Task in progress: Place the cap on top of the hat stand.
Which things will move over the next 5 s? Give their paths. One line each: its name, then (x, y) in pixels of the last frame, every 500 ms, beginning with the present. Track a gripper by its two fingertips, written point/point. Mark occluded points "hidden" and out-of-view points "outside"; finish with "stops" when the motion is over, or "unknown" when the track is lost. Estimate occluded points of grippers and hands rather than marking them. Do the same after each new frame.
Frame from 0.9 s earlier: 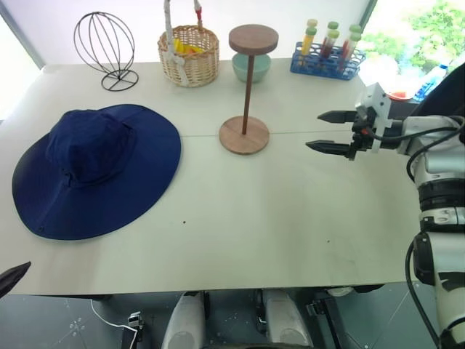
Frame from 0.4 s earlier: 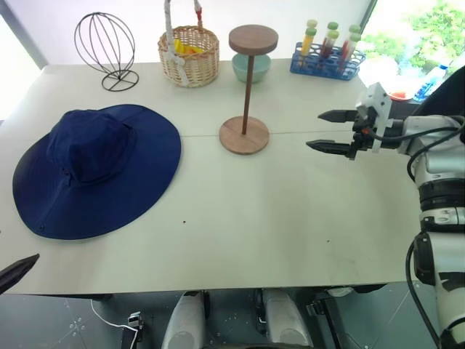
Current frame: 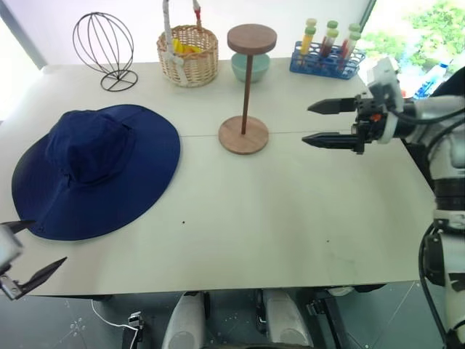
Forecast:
navy blue wide-brimmed hat: (97, 169) (97, 169) (100, 165) (103, 155) (105, 148) (107, 142) (110, 135) (132, 91) (170, 47) (226, 22) (283, 30)
left gripper: (36, 222)/(67, 257) (79, 216)/(103, 248) (96, 201)/(109, 228) (96, 183)/(102, 207) (95, 174)/(100, 192) (96, 167)/(100, 179) (96, 161)/(99, 166) (98, 91)/(102, 94) (107, 15)/(111, 16) (160, 0)/(164, 0) (189, 0)/(193, 0)
right gripper: (307, 109)/(302, 139) (298, 124)/(297, 158) (297, 121)/(296, 154) (298, 115)/(294, 147) (300, 109)/(293, 143) (303, 105)/(293, 138) (305, 100)/(292, 134) (323, 99)/(308, 133) (331, 97)/(315, 131) (345, 93)/(327, 126) (379, 83)/(355, 115)

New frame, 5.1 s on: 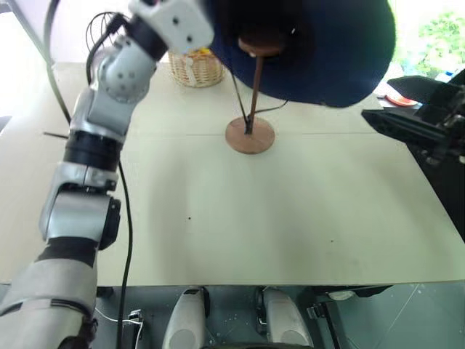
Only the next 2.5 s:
navy blue wide-brimmed hat: (294, 33) (265, 68) (246, 97) (245, 106) (253, 99) (247, 97)
left gripper: (193, 0)/(197, 0) (184, 50)/(186, 53) (193, 113)/(193, 119) (193, 142)/(193, 147) (189, 127)/(195, 151) (112, 139)/(134, 166)
right gripper: (387, 81)/(361, 113) (411, 74)/(386, 104) (425, 71)/(400, 100) (406, 93)/(380, 121) (395, 94)/(369, 121) (384, 90)/(363, 117)

